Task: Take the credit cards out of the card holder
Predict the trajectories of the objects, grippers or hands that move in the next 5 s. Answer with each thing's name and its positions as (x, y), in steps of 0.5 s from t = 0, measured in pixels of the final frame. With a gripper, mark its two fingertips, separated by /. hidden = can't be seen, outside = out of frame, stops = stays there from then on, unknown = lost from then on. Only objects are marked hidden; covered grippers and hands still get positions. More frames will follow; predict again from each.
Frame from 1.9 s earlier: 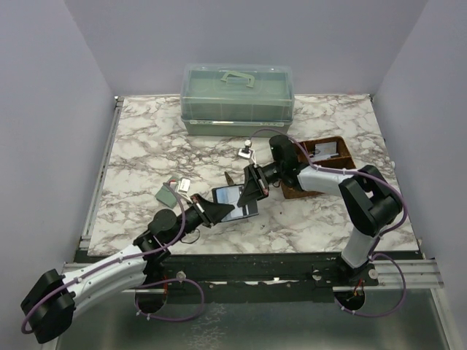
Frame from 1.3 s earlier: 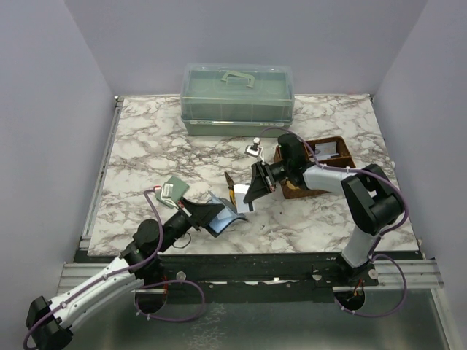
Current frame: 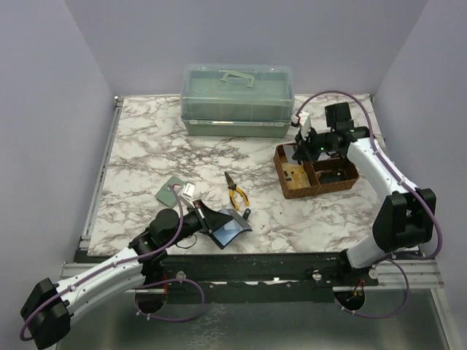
black card holder with blue sleeves: (231, 227) (232, 228) (232, 228) (231, 229) (238, 229) (243, 231) (242, 233) stops
light grey credit card: (291, 154) (315, 144) (323, 153) (325, 151) (325, 151) (325, 151) hidden hidden hidden (325, 151) (325, 151)
black credit card: (240, 219) (241, 218) (241, 218) (242, 222) (248, 223) (254, 228) (254, 232) stops
robot's left gripper: (232, 217)/(232, 217) (234, 217)/(234, 217) (233, 217)/(233, 217) (234, 219)/(234, 219) (240, 221)/(240, 221) (252, 219)/(252, 219) (235, 234)/(235, 234) (221, 233)/(228, 230) (221, 219)/(233, 214) (234, 224)/(245, 220) (243, 227)/(248, 224)
robot's right gripper: (294, 157)/(294, 156) (330, 145)/(330, 145) (336, 151)/(336, 147) (334, 131)/(336, 121) (292, 159)/(296, 149) (286, 183)/(286, 174) (276, 194)/(275, 186) (262, 213)/(259, 206) (258, 222)/(257, 219) (252, 222)/(255, 222) (254, 222)/(258, 222)

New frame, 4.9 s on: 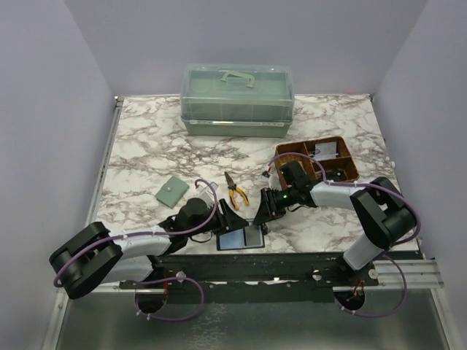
black card holder with blue sleeves: (241, 235) (241, 235) (242, 235) (242, 235) (242, 235) (242, 235) (242, 235) (241, 234) (241, 230) (245, 226) (246, 225)
black credit card: (252, 234) (252, 234) (252, 234) (252, 234) (252, 234) (252, 234) (252, 234) (251, 232) (251, 227) (253, 224) (254, 223)

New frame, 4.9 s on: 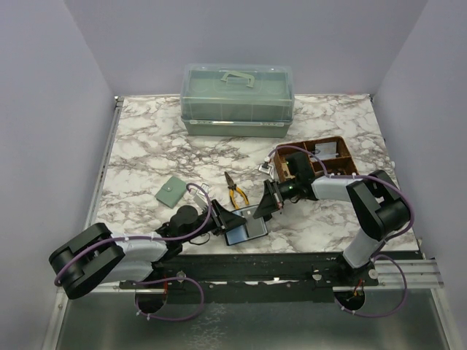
black card holder with blue sleeves: (245, 225) (249, 225) (251, 225) (253, 225) (253, 226) (255, 226) (253, 224) (250, 221) (251, 220) (253, 219) (255, 218)
robot's left gripper: (244, 220)/(246, 219) (246, 220)/(249, 218) (248, 220)/(248, 220) (248, 220)/(249, 219) (250, 220)/(251, 219) (253, 221)/(253, 221) (253, 218)/(253, 218) stops
robot's right gripper: (254, 216)/(254, 216) (255, 216)/(255, 216) (255, 216)/(255, 216) (256, 216)/(256, 216) (256, 215)/(256, 215) (257, 215)/(257, 215) (256, 214)/(256, 214) (268, 203)/(266, 203) (264, 209)/(262, 209) stops

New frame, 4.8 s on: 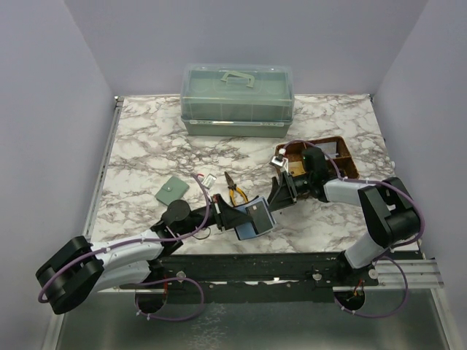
black credit card: (260, 217) (261, 217) (261, 217) (254, 215) (248, 212) (244, 210) (244, 213) (248, 213) (255, 209) (260, 206) (281, 184)
robot's left gripper: (252, 216)/(252, 216) (253, 216)/(253, 216) (254, 216)/(254, 216) (247, 215)/(247, 215) (240, 211)/(240, 211) (238, 210)/(238, 210) (238, 211)/(238, 211) (241, 214)/(241, 214) (249, 207)/(249, 207) (255, 203)/(255, 203) (238, 199)/(244, 203)
robot's right gripper: (267, 209)/(262, 210) (265, 211)/(261, 212) (264, 212)/(264, 212) (265, 207)/(264, 207) (268, 204)/(267, 204) (262, 210)/(262, 210) (261, 213)/(265, 211) (263, 207)/(264, 199) (266, 207)/(260, 203) (263, 205)/(263, 205) (275, 188)/(275, 188)

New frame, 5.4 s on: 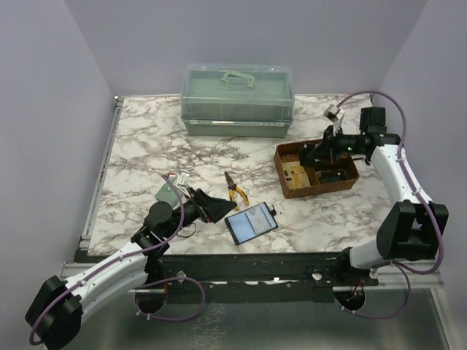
black card holder with blue sleeves: (251, 223) (251, 223) (251, 223) (251, 223) (251, 223) (251, 223) (251, 223) (249, 223) (239, 226) (227, 229) (223, 229)
black credit card: (307, 155) (321, 160) (332, 175) (332, 177) (332, 177) (332, 177) (332, 177) (332, 177) (332, 177) hidden hidden
robot's left gripper: (226, 200)/(236, 202) (223, 204)/(235, 207) (223, 205)/(235, 208) (223, 205)/(235, 207) (229, 205)/(242, 203) (254, 213)/(268, 211) (252, 219)/(268, 216) (249, 220)/(264, 217) (244, 221)/(253, 219) (232, 224)/(238, 223) (229, 220)/(235, 218)
robot's right gripper: (308, 155)/(308, 155) (335, 157)/(336, 156) (341, 179)/(341, 178) (340, 165)/(340, 159) (302, 170)/(304, 163) (291, 180)/(292, 176) (292, 178)/(293, 173) (292, 178)/(293, 173) (281, 188)/(281, 184) (271, 197)/(271, 194) (251, 223)/(249, 219)

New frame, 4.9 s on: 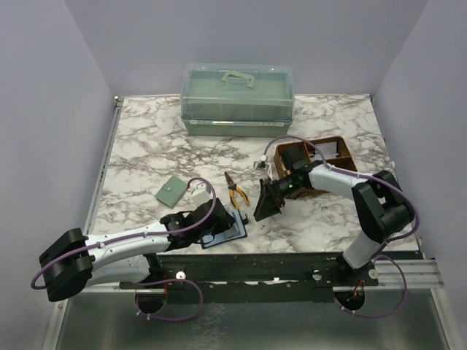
black card holder with blue sleeves: (223, 229) (226, 227) (227, 225) (228, 222) (231, 216) (232, 214) (227, 221) (226, 222) (225, 222) (228, 219) (238, 212)
grey card with black stripe: hidden hidden hidden hidden hidden hidden hidden (231, 214) (231, 214) (236, 213) (249, 209)
robot's left gripper: (229, 221)/(234, 219) (231, 218)/(236, 216) (233, 218)/(238, 215) (226, 214)/(238, 207) (221, 218)/(232, 208) (221, 217)/(233, 205) (223, 215)/(234, 202) (223, 218)/(230, 209) (219, 221)/(219, 221) (223, 215)/(223, 215) (236, 212)/(236, 212)
robot's right gripper: (256, 219)/(254, 215) (241, 226)/(242, 222) (238, 228)/(238, 228) (241, 222)/(241, 222) (245, 217)/(246, 217) (243, 217)/(243, 216) (237, 225)/(238, 220) (233, 236)/(233, 229) (237, 228)/(237, 221) (243, 215)/(242, 211) (247, 209)/(246, 206)

